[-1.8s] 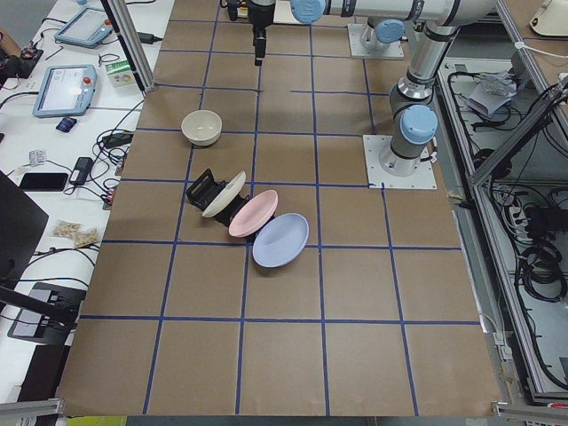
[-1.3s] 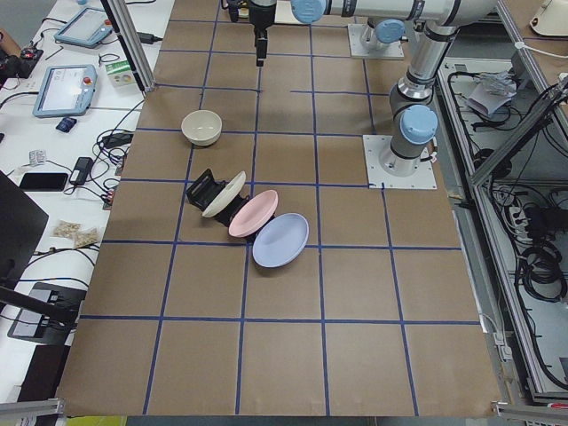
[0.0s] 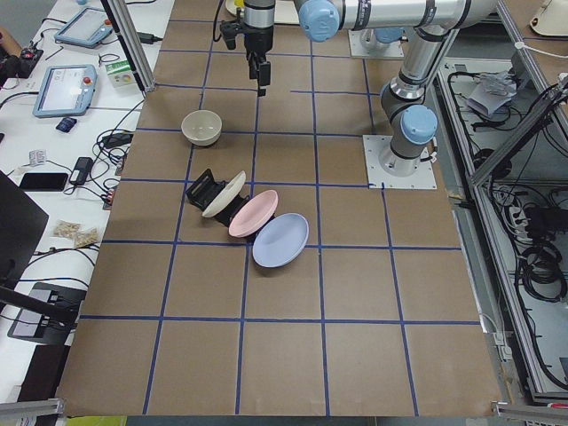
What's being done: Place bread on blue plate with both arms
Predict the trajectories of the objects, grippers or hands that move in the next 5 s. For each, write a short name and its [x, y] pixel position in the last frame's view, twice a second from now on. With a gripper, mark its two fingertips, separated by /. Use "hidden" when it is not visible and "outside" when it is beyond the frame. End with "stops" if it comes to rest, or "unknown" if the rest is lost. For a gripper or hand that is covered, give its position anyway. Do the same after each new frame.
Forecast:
blue plate: [280, 240] [280, 240] [280, 240] [280, 240] [280, 240] [280, 240] [280, 240] [281, 240] [283, 240] [281, 231] [279, 204]
robot's left gripper: [261, 97]/[253, 81] [275, 154]/[257, 138] [295, 218]/[272, 204] [308, 251]/[287, 239] [317, 256]/[295, 245] [316, 257]/[296, 246] [307, 253]/[298, 248] [301, 249]/[301, 249] [302, 247]/[302, 247] [306, 241]/[306, 241] [325, 225]/[325, 225]

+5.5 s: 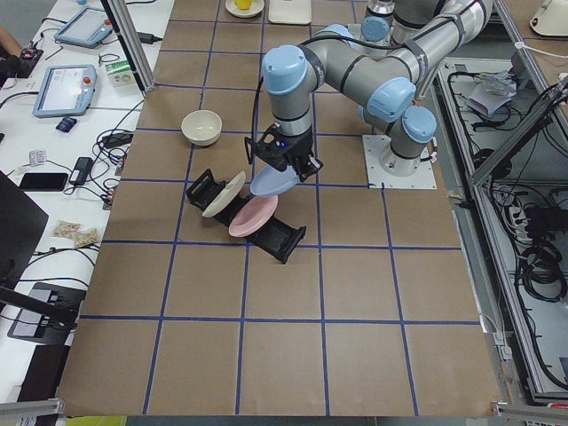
blue plate: [276, 178] [252, 112] [247, 93] [250, 89] [254, 88] [257, 87] stops
yellow ridged bread: hidden hidden [280, 0] [275, 10] [269, 24] [263, 38] [261, 53] [260, 67] [258, 80] stops
robot's left gripper: [300, 177]/[300, 177] [256, 119]/[256, 119] [246, 106]/[246, 106] [253, 99]/[253, 99] [256, 100]/[256, 99] [247, 104]/[247, 88] [242, 98]/[241, 78] [262, 81]/[260, 62] [268, 86]/[266, 68] stops
robot's right gripper: outside outside outside [278, 8]/[279, 7] [270, 27]/[271, 26] [264, 44]/[265, 43] [259, 63]/[259, 62] [258, 79]/[259, 78] [261, 84]/[262, 83] [257, 88]/[261, 79] [249, 69]/[255, 58]

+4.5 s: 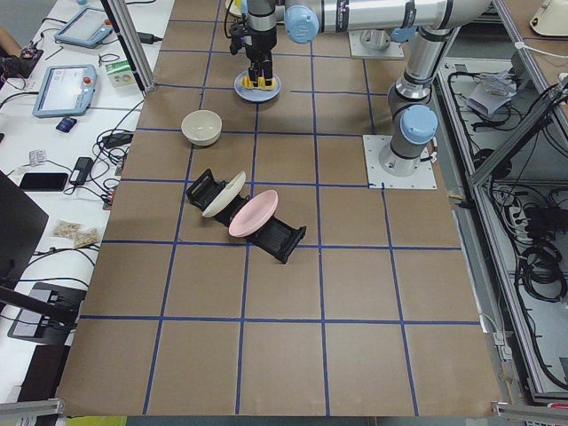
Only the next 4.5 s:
robot's left gripper: [269, 86]/[266, 69] [269, 86]/[266, 68] [269, 86]/[266, 68] [268, 85]/[265, 68] [267, 83]/[265, 66] [271, 77]/[270, 60] stops
robot's right gripper: [257, 88]/[261, 79] [249, 69]/[255, 58] [258, 25]/[264, 14] outside outside stops

